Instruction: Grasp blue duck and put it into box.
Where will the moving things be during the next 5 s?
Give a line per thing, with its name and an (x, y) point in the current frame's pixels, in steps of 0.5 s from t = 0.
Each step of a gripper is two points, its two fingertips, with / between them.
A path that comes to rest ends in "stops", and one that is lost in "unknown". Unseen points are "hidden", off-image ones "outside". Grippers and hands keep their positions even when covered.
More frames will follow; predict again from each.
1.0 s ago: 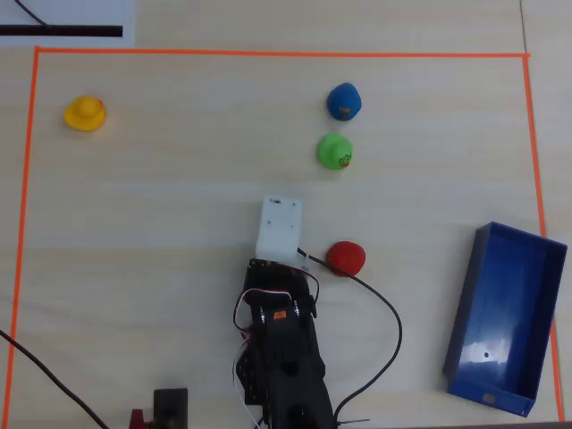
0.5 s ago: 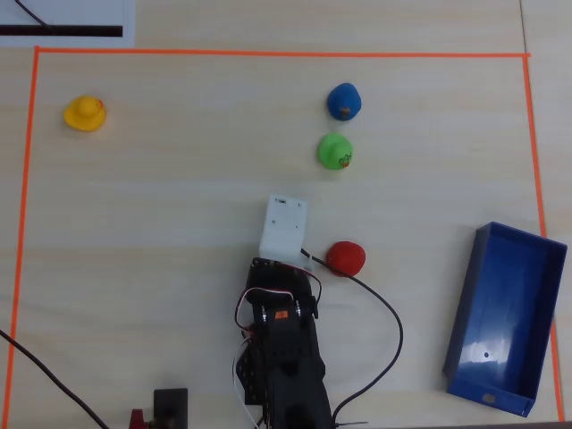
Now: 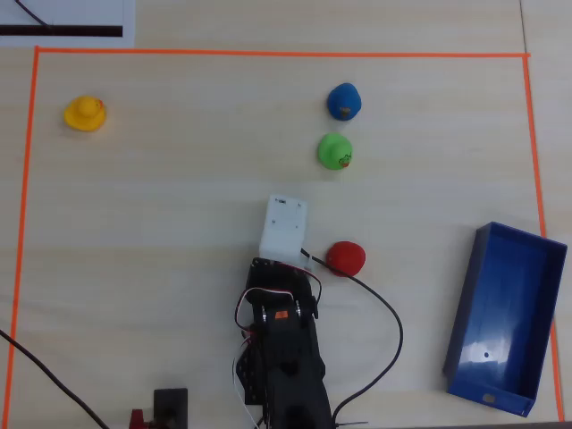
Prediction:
blue rubber duck: (344, 102) (344, 102) (344, 102) (346, 101) (350, 100) (353, 99) (400, 90) hidden hidden hidden (475, 333)
gripper: (272, 266)/(272, 266) (299, 242)/(292, 238) (420, 75)/(382, 44) (380, 84)/(347, 61) (369, 97)/(338, 78) (363, 110)/(340, 97) (452, 97)/(447, 91) (539, 275)/(535, 269) (513, 353)/(511, 346) (524, 318)/(514, 280) (410, 158)/(410, 158)

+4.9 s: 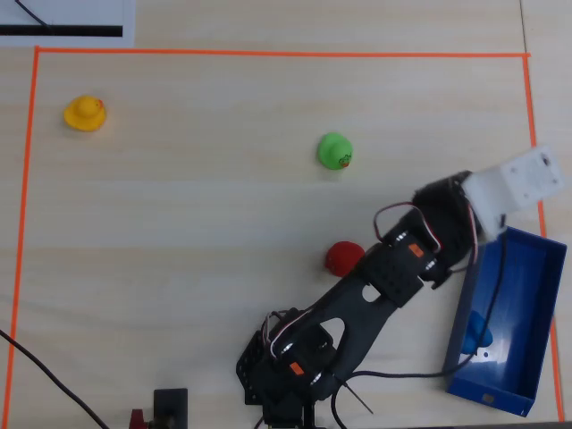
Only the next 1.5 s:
gripper: (464, 177)/(464, 177) (253, 202)/(253, 202) (263, 265)/(263, 265) (265, 266)/(265, 266)

